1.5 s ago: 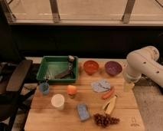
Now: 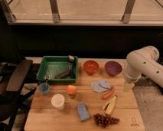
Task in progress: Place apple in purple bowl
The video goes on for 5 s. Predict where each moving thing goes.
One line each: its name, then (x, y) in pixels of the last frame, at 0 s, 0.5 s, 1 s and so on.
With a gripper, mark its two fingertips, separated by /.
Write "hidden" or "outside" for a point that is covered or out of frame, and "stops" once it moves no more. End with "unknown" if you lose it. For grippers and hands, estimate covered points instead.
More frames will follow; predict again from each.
robot's right gripper: (124, 92)/(121, 77) (124, 92)/(121, 77) (124, 92)/(121, 77) (124, 92)/(121, 77) (121, 90)/(117, 74) (103, 89)/(97, 74) (87, 93)/(79, 78) (87, 93)/(80, 78) (78, 93)/(72, 79) (75, 94)/(69, 80) (73, 97)/(68, 84)

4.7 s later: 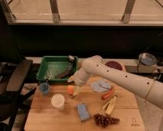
red-orange apple: (72, 90) (72, 91) (73, 87) (76, 80) (88, 70) (93, 68) (101, 66) (111, 64) (122, 63) (117, 64) (112, 66)
robot's right gripper: (74, 95)/(68, 82) (72, 97)/(67, 86) (70, 93)/(69, 91) (73, 83)/(72, 82) (86, 70)/(86, 69) (91, 69)/(91, 68) (94, 68)/(94, 67) (110, 65)/(110, 64) (119, 67)/(120, 58) (114, 69)/(115, 55) (111, 69)/(113, 56)

